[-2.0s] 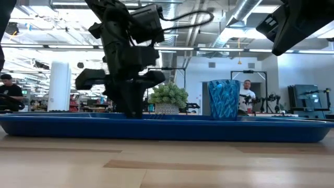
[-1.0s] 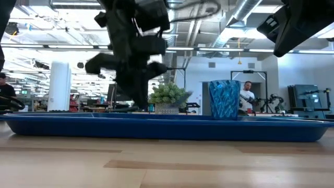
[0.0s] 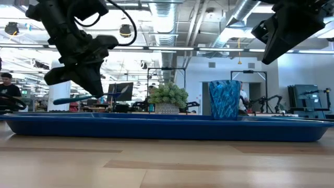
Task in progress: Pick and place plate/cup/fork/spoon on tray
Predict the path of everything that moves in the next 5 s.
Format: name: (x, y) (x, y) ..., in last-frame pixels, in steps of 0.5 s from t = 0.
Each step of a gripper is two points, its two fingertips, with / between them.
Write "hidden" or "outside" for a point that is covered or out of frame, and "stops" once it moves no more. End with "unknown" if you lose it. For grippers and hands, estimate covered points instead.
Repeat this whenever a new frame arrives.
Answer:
teal fork: (91, 97) (72, 109) (77, 113) (82, 117) (84, 118) stops
robot's left gripper: (100, 97)/(100, 97) (83, 108)/(84, 108) (76, 112)/(77, 112) (84, 117)/(85, 117) (86, 118)/(88, 118) (87, 117)/(90, 117) (98, 110)/(100, 110) (128, 99)/(128, 99) (127, 68)/(127, 68) (122, 64)/(122, 64) (123, 67)/(123, 67)
robot's right gripper: (263, 61)/(263, 61) (264, 62)/(263, 62) (262, 68)/(262, 68) (261, 68)/(261, 68) (261, 68)/(261, 68) (262, 68)/(262, 69) (262, 69)/(262, 69) (261, 68)/(261, 68) (276, 58)/(275, 58) (266, 80)/(266, 80) (264, 91)/(269, 93)

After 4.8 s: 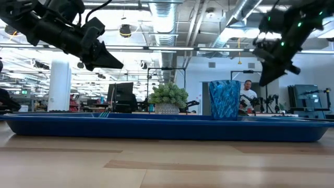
blue plate: hidden hidden hidden hidden hidden hidden hidden (271, 119) (270, 114) (273, 116) (281, 116)
robot's right gripper: (258, 83)/(260, 84) (269, 87)/(277, 90) (275, 96)/(287, 101) (275, 110)/(280, 106) (278, 124)/(280, 118) (271, 121)/(272, 115) (268, 120)/(268, 111) (265, 122)/(264, 115) (263, 115)/(263, 114) (265, 118)/(264, 114) (267, 118)/(266, 112)

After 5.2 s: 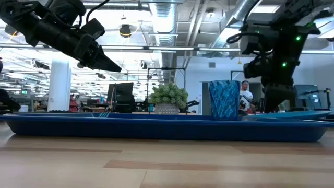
blue plate: (286, 116) (284, 116) (282, 117) (274, 104) (263, 83) (253, 62) (215, 47) (171, 34) (163, 61) (161, 79) (170, 95)
robot's left gripper: (121, 70)/(121, 70) (120, 71)/(120, 71) (120, 71)/(120, 71) (120, 71)/(120, 71) (120, 71)/(120, 71) (120, 71)/(120, 71) (121, 70)/(121, 70) (120, 68)/(120, 68) (113, 55)/(113, 55) (111, 59)/(111, 59) (111, 59)/(111, 59)
robot's right gripper: (265, 112)/(265, 105) (278, 121)/(277, 114) (280, 124)/(279, 121) (275, 113)/(275, 113) (268, 91)/(268, 91) (253, 60)/(253, 59) (213, 23)/(213, 23) outside (175, 41)/(175, 40) (170, 61)/(170, 61) (178, 85)/(178, 84)

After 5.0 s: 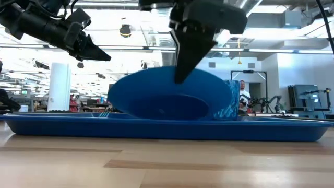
blue plate: (170, 95) (170, 99) (170, 102) (169, 105) (174, 109) (181, 114) (182, 117) stops
robot's left gripper: (111, 59)/(111, 59) (110, 59)/(110, 59) (110, 59)/(110, 59) (110, 60)/(110, 60) (110, 60)/(110, 60) (110, 60)/(110, 60) (110, 60)/(110, 60) (110, 59)/(110, 59) (110, 60)/(110, 60) (109, 62)/(109, 62) (106, 69)/(106, 69)
robot's right gripper: (178, 85)/(178, 84) (179, 94)/(178, 92) (173, 95)/(173, 94) (174, 105)/(174, 104) (178, 110)/(178, 108) (180, 119)/(180, 116) (182, 121)/(182, 116) (181, 121)/(181, 116) (169, 103)/(170, 99) (171, 77)/(171, 77) (135, 80)/(135, 80)

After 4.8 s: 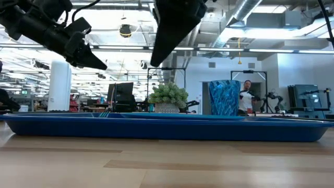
metal spoon: hidden hidden hidden hidden hidden hidden (87, 109) (118, 76) (132, 37) (134, 33) (136, 29)
robot's left gripper: (106, 68)/(106, 68) (104, 71)/(104, 71) (86, 86)/(87, 86) (85, 103)/(90, 104) (79, 117)/(84, 118) (76, 118)/(76, 118) (83, 109)/(83, 109) (110, 80)/(110, 80) (124, 43)/(124, 43) (120, 35)/(120, 35) (128, 35)/(128, 35)
robot's right gripper: (152, 66)/(152, 66) (136, 67)/(137, 67) (187, 30)/(187, 30) (209, 35)/(209, 35) (211, 28)/(211, 29) (211, 27)/(211, 27) (211, 27)/(211, 27) (206, 21)/(205, 21) (181, 33)/(182, 35) (174, 6)/(176, 17) (166, 3)/(167, 12)

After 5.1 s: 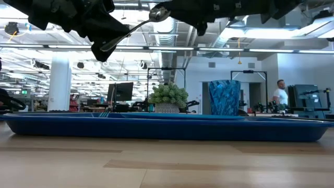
metal spoon: (136, 28) (136, 22) (137, 22) (141, 35) (147, 51) (140, 55) (137, 51) (137, 51) (131, 54) (130, 48) (132, 37)
robot's left gripper: (128, 33)/(128, 33) (128, 28)/(128, 28) (127, 29)/(127, 29) (129, 35)/(128, 31) (124, 46)/(124, 40) (130, 51)/(134, 52) (136, 52)/(142, 56) (138, 58)/(139, 58) (134, 65)/(134, 65) (127, 67)/(127, 67) (134, 48)/(134, 48)
robot's right gripper: (165, 5)/(166, 12) (165, 8)/(165, 9) (165, 8)/(165, 8) (165, 9)/(165, 9) (171, 36)/(171, 36) (163, 45)/(163, 45) (163, 39)/(163, 39) (163, 39)/(163, 39) (164, 44)/(168, 48) (189, 51)/(189, 51) (183, 34)/(183, 34)

